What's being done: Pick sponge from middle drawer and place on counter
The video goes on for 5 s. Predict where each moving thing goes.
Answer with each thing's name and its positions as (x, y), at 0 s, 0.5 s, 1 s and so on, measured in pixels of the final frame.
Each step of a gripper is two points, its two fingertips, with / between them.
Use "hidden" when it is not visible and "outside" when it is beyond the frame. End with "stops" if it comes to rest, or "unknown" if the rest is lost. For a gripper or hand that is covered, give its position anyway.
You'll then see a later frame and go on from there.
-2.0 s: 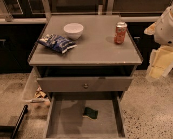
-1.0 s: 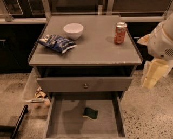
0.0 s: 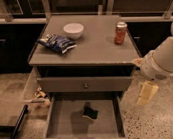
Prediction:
robot gripper with yellow fingers: (132, 62)/(139, 107) (124, 75)/(128, 117) (116, 85)/(118, 126) (111, 92)/(112, 131) (109, 95)/(110, 133) (107, 96)/(107, 134) (101, 99)/(99, 135) (93, 100)/(92, 133) (91, 100)/(88, 132) (91, 100)/(88, 131) (91, 101)/(87, 131)

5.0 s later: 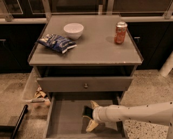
robot gripper with yellow fingers: (91, 101)/(87, 131) (91, 101)/(87, 129) (91, 101)/(87, 128) (92, 102)/(87, 126) (92, 103)/(88, 124) (90, 107)/(87, 123) (89, 109)/(87, 122) (89, 109)/(87, 122) (88, 108)/(86, 120) (88, 107)/(85, 119) (87, 108)/(85, 120)

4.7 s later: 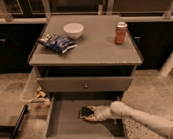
green and yellow sponge: (88, 112) (87, 115) (90, 113) (93, 108) (94, 104) (93, 105) (93, 99) (95, 87) (98, 79) (99, 74) (95, 62)
robot gripper with yellow fingers: (87, 107)/(85, 118) (86, 109)/(85, 121) (88, 107)/(87, 119) (91, 102)/(90, 114) (92, 97)/(91, 110) (91, 97)/(90, 112) (91, 91)/(91, 107) (92, 79)/(92, 95) (96, 70)/(95, 87) (97, 65)/(97, 82) (91, 53)/(92, 69)

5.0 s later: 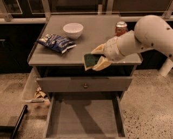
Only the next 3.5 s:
green and yellow sponge: (95, 62) (92, 52) (93, 47) (96, 44) (96, 44) stops
robot gripper with yellow fingers: (91, 53)/(92, 69) (89, 43)/(90, 58) (91, 39)/(91, 52) (94, 37)/(92, 49) (96, 37)/(92, 48) (96, 37)/(92, 48) (97, 37)/(92, 48) (98, 36)/(92, 47)

